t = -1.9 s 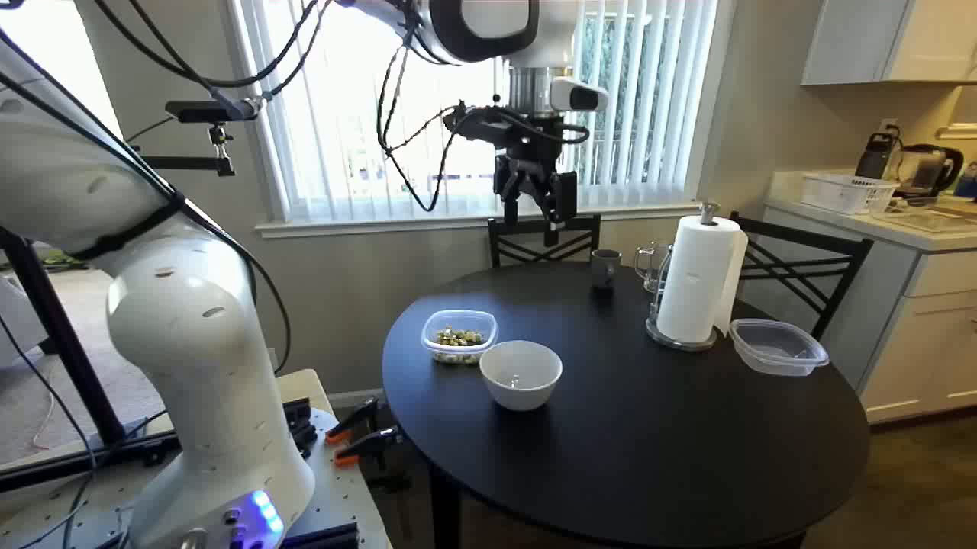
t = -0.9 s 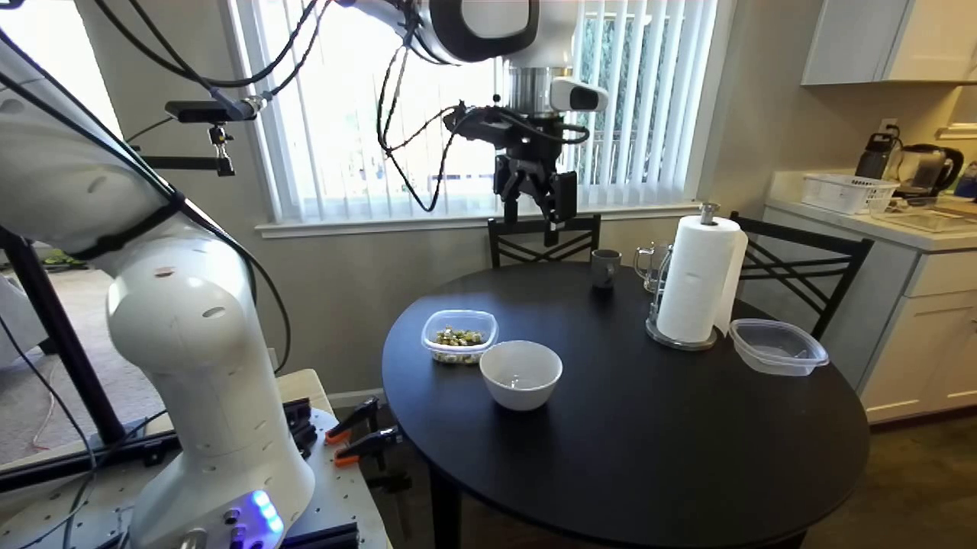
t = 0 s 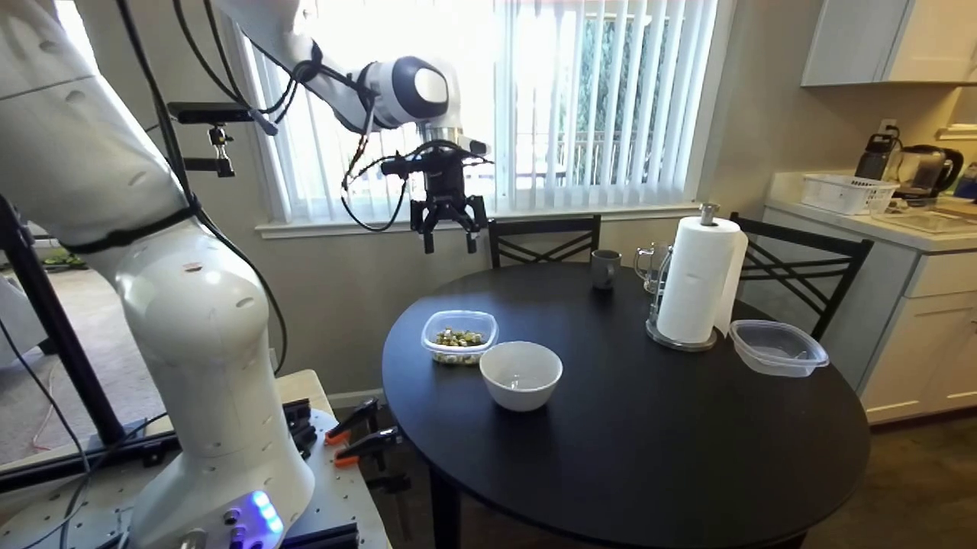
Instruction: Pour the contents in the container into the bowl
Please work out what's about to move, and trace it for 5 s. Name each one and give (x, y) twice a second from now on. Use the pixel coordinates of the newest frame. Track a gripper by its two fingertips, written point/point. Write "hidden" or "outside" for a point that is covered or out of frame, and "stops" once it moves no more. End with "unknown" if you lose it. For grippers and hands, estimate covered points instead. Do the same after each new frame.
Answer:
gripper: (472, 252)/(433, 254) (498, 250)/(461, 258) (499, 250)/(462, 258) (522, 301)/(483, 302) (513, 307)/(475, 307) (526, 311)/(489, 309) (533, 318)/(497, 317) (532, 320)/(496, 318) (520, 327)/(485, 328) (519, 330)/(490, 332) (512, 347)/(500, 348)

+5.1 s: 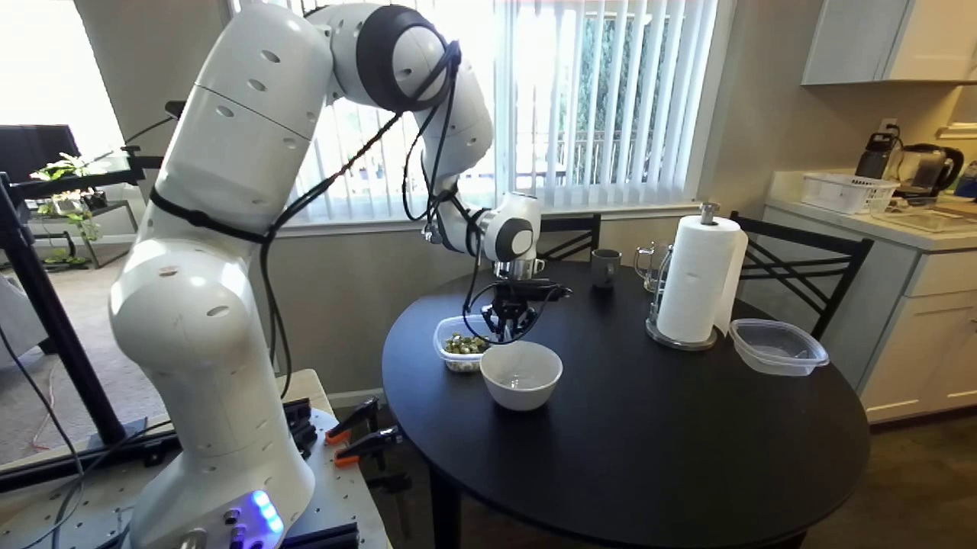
clear plastic container: (469, 343) (464, 336) (463, 314) (477, 302) (487, 287) (515, 283) (534, 285) (542, 294) (545, 303) (550, 310) (564, 316)
pile of nuts: (466, 349) (461, 345) (459, 323) (474, 310) (482, 293) (511, 290) (531, 293) (540, 305) (543, 321) (546, 335) (558, 345)
gripper: (509, 347)/(501, 347) (497, 336)/(495, 336) (495, 310)/(493, 311) (509, 298)/(507, 299) (520, 276)/(518, 276) (550, 259)/(548, 260) (578, 272)/(575, 273) (585, 277)/(583, 278) (576, 275)/(574, 277) (574, 283)/(573, 285) (591, 284)/(590, 286)

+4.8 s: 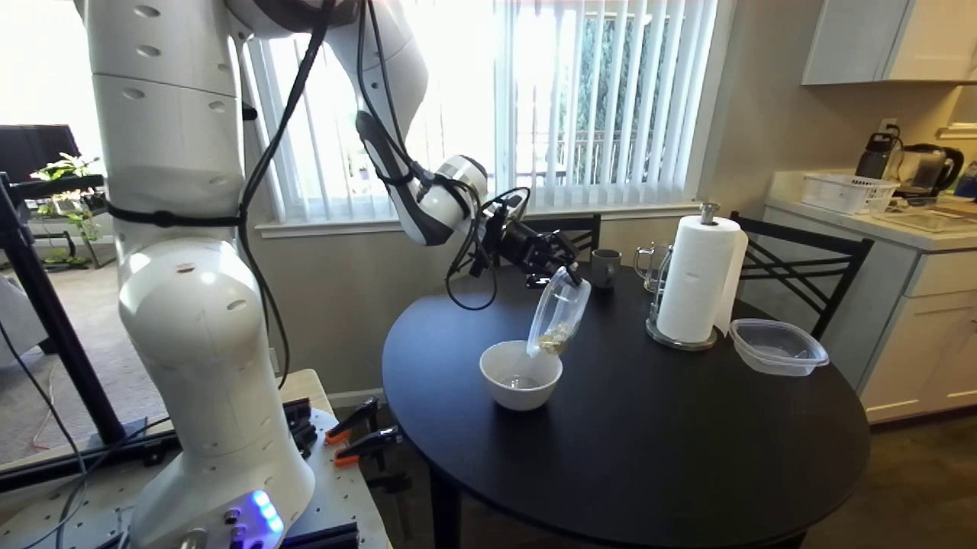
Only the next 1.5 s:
clear plastic container: (559, 313) (571, 322) (576, 324) (570, 316)
pile of nuts: (554, 340) (563, 351) (564, 354) (536, 371)
gripper: (584, 283)/(583, 285) (600, 290)/(598, 292) (603, 292)/(602, 294) (595, 276)/(594, 279)

